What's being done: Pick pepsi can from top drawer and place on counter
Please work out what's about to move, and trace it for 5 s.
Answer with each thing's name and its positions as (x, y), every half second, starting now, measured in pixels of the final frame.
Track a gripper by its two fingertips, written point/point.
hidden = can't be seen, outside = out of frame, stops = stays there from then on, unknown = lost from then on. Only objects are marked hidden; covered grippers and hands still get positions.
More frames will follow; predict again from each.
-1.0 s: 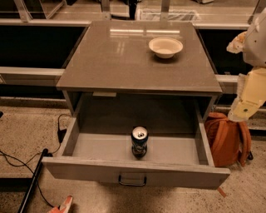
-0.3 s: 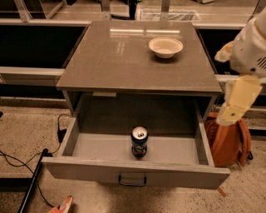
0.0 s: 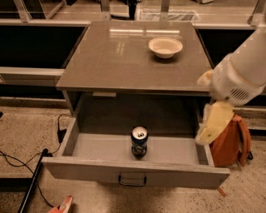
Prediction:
blue pepsi can: (140, 142) (140, 142) (140, 142) (140, 142) (140, 142) (140, 142) (140, 142) (139, 140) (138, 134) (142, 131) (151, 121)
robot gripper with yellow fingers: (198, 142)/(198, 82) (178, 161)/(179, 106) (172, 154)/(177, 101) (161, 151)/(168, 100) (150, 147)/(159, 100) (141, 145)/(150, 100) (135, 149)/(143, 104) (131, 144)/(135, 112) (128, 136)/(130, 120) (132, 134)/(133, 117) (140, 125)/(141, 107)

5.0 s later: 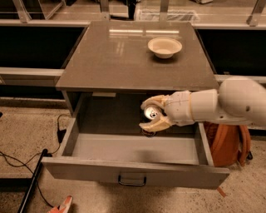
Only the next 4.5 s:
blue pepsi can: (151, 121) (162, 101) (167, 79) (166, 65) (162, 60) (154, 59) (150, 60) (149, 60) (149, 59) (153, 62)
robot gripper with yellow fingers: (140, 125)/(141, 107) (152, 104)/(152, 86) (158, 79)/(158, 62) (157, 62)/(158, 46) (152, 56)/(154, 41) (143, 55)/(146, 41) (138, 55)/(143, 42) (136, 55)/(142, 43) (136, 55)/(142, 42) (136, 61)/(151, 34)

